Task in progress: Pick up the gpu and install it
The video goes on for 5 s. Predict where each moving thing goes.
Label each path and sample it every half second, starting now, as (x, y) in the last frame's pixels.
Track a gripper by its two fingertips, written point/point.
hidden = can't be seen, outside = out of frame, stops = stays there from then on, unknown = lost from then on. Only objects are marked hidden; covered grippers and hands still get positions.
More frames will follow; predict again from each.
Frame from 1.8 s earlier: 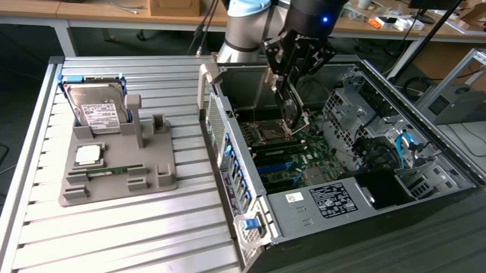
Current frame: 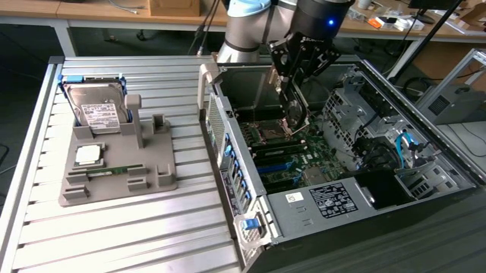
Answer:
graphics card: (291, 102) (292, 102) (293, 102) (295, 103) (296, 103) (296, 104) (297, 104) (298, 105) (298, 106) stops
gripper: (293, 89)/(285, 89) (295, 90)/(287, 90) (296, 90)/(288, 90) (298, 91)/(290, 91) (299, 91)/(291, 91) (300, 92)/(292, 92) (300, 93)/(292, 93) (300, 94)/(293, 94) (301, 96)/(293, 96) (302, 98)/(295, 98) (304, 99)/(296, 99)

